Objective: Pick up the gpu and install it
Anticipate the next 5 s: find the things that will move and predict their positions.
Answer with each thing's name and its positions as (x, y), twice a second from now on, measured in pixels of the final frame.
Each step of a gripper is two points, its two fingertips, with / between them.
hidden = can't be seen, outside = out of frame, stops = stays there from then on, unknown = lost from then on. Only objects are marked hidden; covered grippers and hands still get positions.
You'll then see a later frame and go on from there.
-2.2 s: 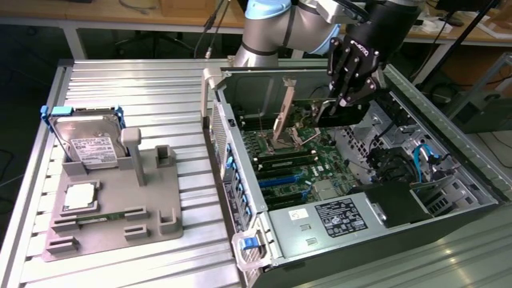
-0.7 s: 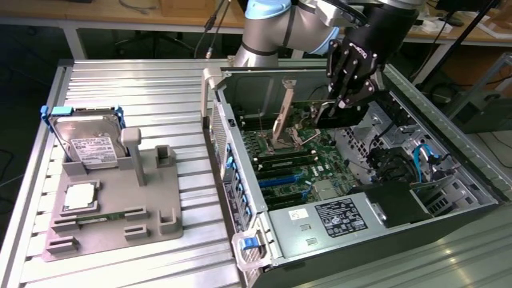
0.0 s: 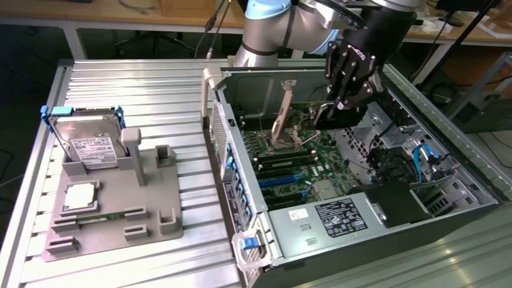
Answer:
graphics card: (320, 114) (318, 115) (317, 116) (314, 117) (312, 117) (310, 118) (308, 118) (306, 118) stops
gripper: (328, 107)/(333, 114) (326, 108)/(331, 115) (324, 109)/(329, 115) (322, 109)/(326, 116) (319, 110)/(324, 117) (317, 110)/(322, 117) (316, 110)/(320, 117) (314, 111)/(318, 118) (312, 111)/(316, 118) stops

